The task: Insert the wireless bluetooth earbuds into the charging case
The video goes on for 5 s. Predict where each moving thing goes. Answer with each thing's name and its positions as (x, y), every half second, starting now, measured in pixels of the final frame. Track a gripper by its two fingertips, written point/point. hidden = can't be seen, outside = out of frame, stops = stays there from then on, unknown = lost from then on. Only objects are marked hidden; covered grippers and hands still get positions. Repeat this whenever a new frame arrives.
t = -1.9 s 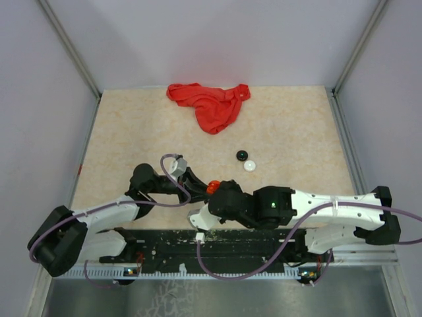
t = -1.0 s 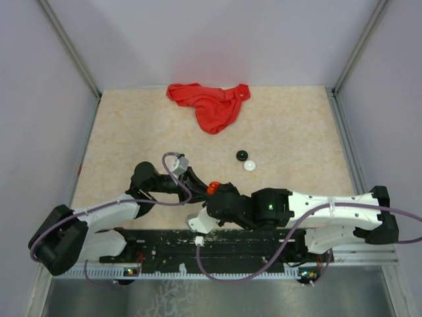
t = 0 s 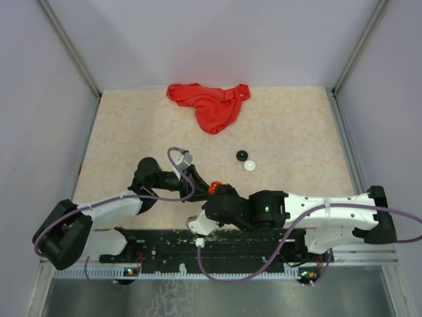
orange charging case: (215, 188) (215, 186) (216, 185) (216, 184) (215, 183) (213, 181) (212, 177) hidden (205, 163) (204, 161) (203, 160)
robot's left gripper: (216, 195)/(215, 198) (217, 194)/(216, 196) (218, 191)/(217, 193) (217, 191)/(217, 194) (216, 189)/(215, 192) (214, 187)/(214, 190) (213, 183)/(213, 185) (211, 178)/(211, 181) (206, 170)/(207, 173) (204, 163)/(205, 166) (204, 163)/(205, 166)
robot's right gripper: (219, 189)/(218, 186) (220, 188)/(218, 186) (221, 184)/(219, 182) (220, 186)/(217, 182) (221, 185)/(217, 179) (222, 185)/(215, 175) (220, 191)/(213, 179) (209, 180)/(210, 159) (214, 153)/(225, 146) (211, 156)/(219, 154) (207, 155)/(215, 153)

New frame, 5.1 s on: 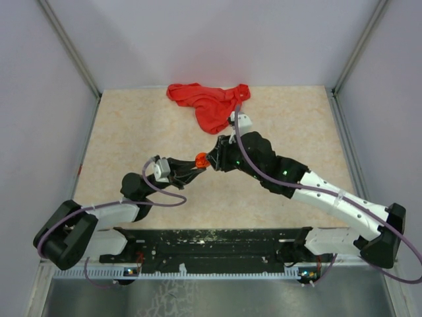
orange charging case: (202, 160) (203, 160) (203, 160) (203, 163) (205, 168) (207, 174) (210, 174) (215, 172) (219, 170) (223, 168) (228, 165)
robot's left gripper: (204, 163)/(205, 166) (205, 163)/(206, 166) (205, 165)/(206, 168) (206, 167)/(207, 170) (209, 175)/(209, 179) (210, 177)/(210, 181) (211, 176)/(212, 179) (223, 175)/(224, 176) (235, 168)/(236, 168) (231, 165)/(237, 164) (205, 169)/(218, 168)
robot's right gripper: (206, 156)/(213, 154) (207, 157)/(210, 156) (205, 161)/(209, 158) (206, 163)/(218, 153) (203, 172)/(212, 159) (202, 181)/(208, 169) (211, 178)/(218, 165) (233, 166)/(247, 159) (242, 159)/(258, 153) (245, 157)/(261, 151) (255, 157)/(274, 153)

